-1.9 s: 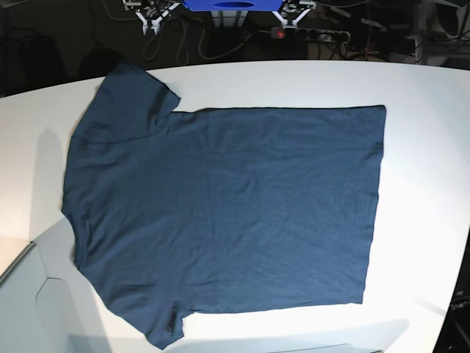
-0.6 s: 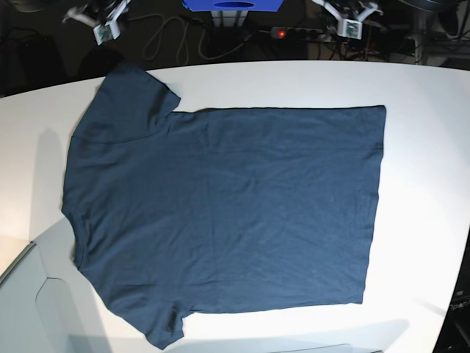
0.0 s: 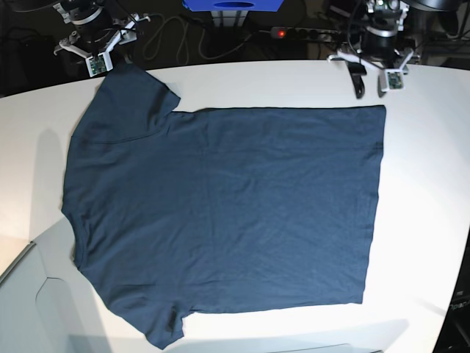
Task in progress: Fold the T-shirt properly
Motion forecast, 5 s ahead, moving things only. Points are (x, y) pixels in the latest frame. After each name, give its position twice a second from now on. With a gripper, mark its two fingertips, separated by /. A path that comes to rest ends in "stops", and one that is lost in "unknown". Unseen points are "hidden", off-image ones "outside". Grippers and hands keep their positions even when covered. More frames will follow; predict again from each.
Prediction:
dark blue T-shirt: (213, 204) (213, 204) (213, 204) (213, 204) (213, 204) (213, 204) (214, 204) (214, 201) (214, 196) (215, 188) (214, 190)
robot's left gripper: (386, 91)/(367, 92) (400, 99)/(382, 106) (399, 107)/(382, 115) (392, 110)/(387, 112) (390, 110)/(389, 111) (390, 110)/(389, 110) (390, 109)/(389, 109) (390, 108)/(389, 108) (393, 101)/(391, 101) (391, 84)/(390, 85) (393, 100)/(392, 100)
robot's right gripper: (119, 69)/(94, 75) (118, 74)/(94, 80) (118, 74)/(94, 80) (118, 74)/(93, 80) (108, 98)/(83, 102) (110, 96)/(87, 100) (118, 98)/(99, 103) (102, 96)/(101, 96) (87, 102)/(86, 103) (77, 97)/(76, 98) (78, 113)/(76, 113)

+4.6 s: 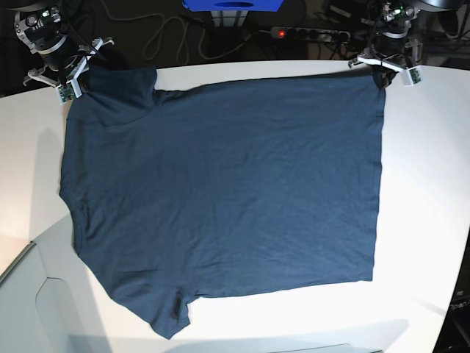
dark blue T-shirt: (215, 187) (214, 190) (217, 210) (219, 225) stops
robot's left gripper: (391, 83)/(390, 83) (395, 111)/(394, 111) (403, 157)/(402, 157) (402, 175)/(401, 175) (403, 187)/(402, 187) (405, 196)/(404, 196) (408, 187)/(394, 196) (398, 158)/(385, 166) (394, 146)/(382, 155) (390, 151)/(382, 156) (386, 155)/(385, 155)
robot's right gripper: (78, 96)/(77, 96) (76, 126)/(75, 126) (70, 188)/(69, 188) (92, 235)/(91, 236) (102, 244)/(101, 244) (101, 251)/(100, 251) (112, 243)/(90, 248) (110, 225)/(84, 233) (82, 212)/(55, 217) (61, 210)/(37, 212) (72, 192)/(50, 192)

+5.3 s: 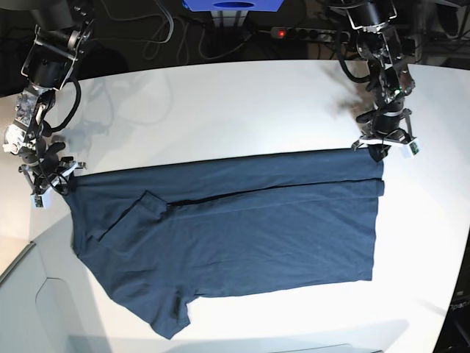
dark blue T-shirt: (218, 228) (219, 230) (219, 233) (218, 229) (215, 215) (209, 179) (210, 162) (210, 157) (210, 153) stops
robot's left gripper: (386, 155)/(386, 155) (394, 170)/(393, 171) (407, 219)/(406, 220) (399, 190)/(399, 191) (393, 152)/(392, 153) (388, 106)/(387, 106) (390, 82)/(389, 83) (397, 87)/(396, 87) (396, 78)/(389, 81) (406, 86)/(388, 93) (429, 176)/(413, 185)
robot's right gripper: (66, 191)/(58, 191) (52, 202)/(50, 203) (57, 272)/(54, 272) (59, 247)/(56, 247) (54, 182)/(52, 183) (49, 138)/(47, 139) (50, 117)/(48, 117) (43, 113)/(40, 114) (53, 107)/(38, 109) (37, 122)/(15, 123) (49, 129)/(26, 131)

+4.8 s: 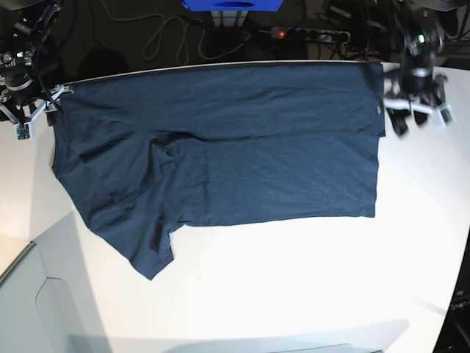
dark blue T-shirt: (210, 152) (210, 152) (210, 152) (210, 152) (210, 152) (210, 152) (210, 151) (210, 151) (210, 150) (210, 143) (210, 136)
robot's left gripper: (428, 127)/(411, 137) (411, 199)/(395, 208) (390, 212)/(374, 218) (382, 214)/(382, 214) (380, 216)/(379, 216) (379, 214)/(378, 214) (378, 213)/(378, 213) (380, 218)/(379, 218) (384, 212)/(383, 212) (396, 204)/(395, 204) (391, 191)/(390, 191)
robot's right gripper: (44, 129)/(21, 130) (47, 128)/(25, 129) (48, 128)/(25, 129) (36, 168)/(13, 170) (87, 238)/(67, 241) (106, 257)/(86, 256) (118, 244)/(101, 246) (109, 248)/(108, 248) (86, 242)/(85, 242) (85, 230)/(84, 230) (70, 213)/(69, 213)

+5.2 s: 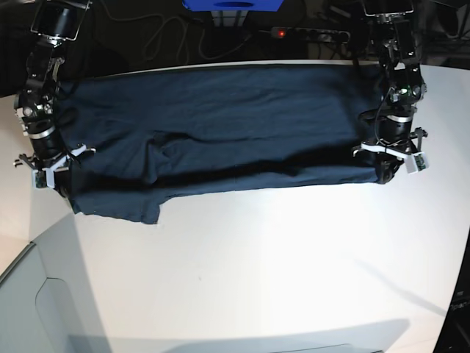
dark blue T-shirt: (210, 132) (209, 132) (209, 132) (209, 132) (209, 131) (209, 129) (210, 128) (210, 125) stops
robot's left gripper: (395, 181)/(394, 182) (393, 176)/(393, 176) (393, 175)/(392, 175) (393, 175)/(392, 175) (393, 176)/(393, 177) (393, 176)/(393, 177) (393, 172)/(393, 172) (394, 170)/(393, 171) (390, 154)/(390, 154) stops
robot's right gripper: (60, 199)/(59, 200) (64, 187)/(62, 187) (92, 195)/(72, 198) (95, 191)/(75, 194) (84, 194)/(83, 194) (81, 187)/(80, 187) (77, 173)/(76, 173) (68, 167)/(68, 167) (70, 162)/(69, 162) stops

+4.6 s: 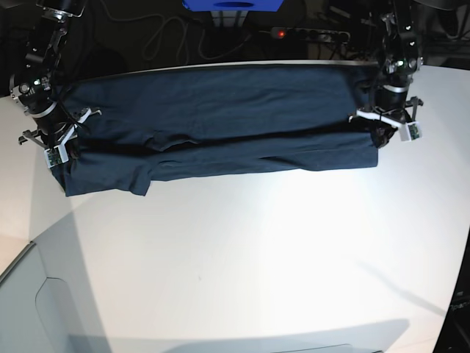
robot's left gripper: (389, 149)/(388, 149) (390, 153)/(389, 153) (398, 148)/(397, 148) (398, 146)/(398, 146) (389, 135)/(389, 135) (399, 136)/(384, 140) (400, 140)/(384, 145) stops
robot's right gripper: (69, 162)/(69, 162) (70, 161)/(69, 162) (69, 163)/(68, 164) (69, 163)/(68, 163) (76, 155)/(64, 158) (80, 158)/(57, 164) (124, 179)/(103, 192) (153, 193)/(133, 207) (144, 190)/(138, 195) (130, 192)/(129, 192) (114, 156)/(113, 156)

